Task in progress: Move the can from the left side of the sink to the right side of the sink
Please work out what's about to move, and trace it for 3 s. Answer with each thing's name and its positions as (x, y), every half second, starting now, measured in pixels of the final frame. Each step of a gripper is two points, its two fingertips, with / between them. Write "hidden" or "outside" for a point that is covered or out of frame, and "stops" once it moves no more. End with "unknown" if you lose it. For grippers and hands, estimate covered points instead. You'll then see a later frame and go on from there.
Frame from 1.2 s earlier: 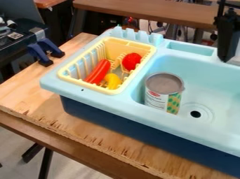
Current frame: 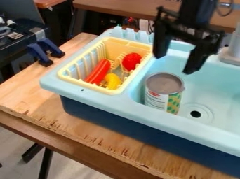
white and green labeled can: (164, 96) (164, 96) (164, 96) (164, 96) (165, 96) (191, 103) (218, 111)
black robot gripper: (158, 58)/(187, 73) (141, 58)/(166, 73) (142, 60)/(166, 76) (147, 69)/(171, 88) (145, 77)/(169, 96) (173, 88)/(198, 102) (200, 98)/(228, 107)

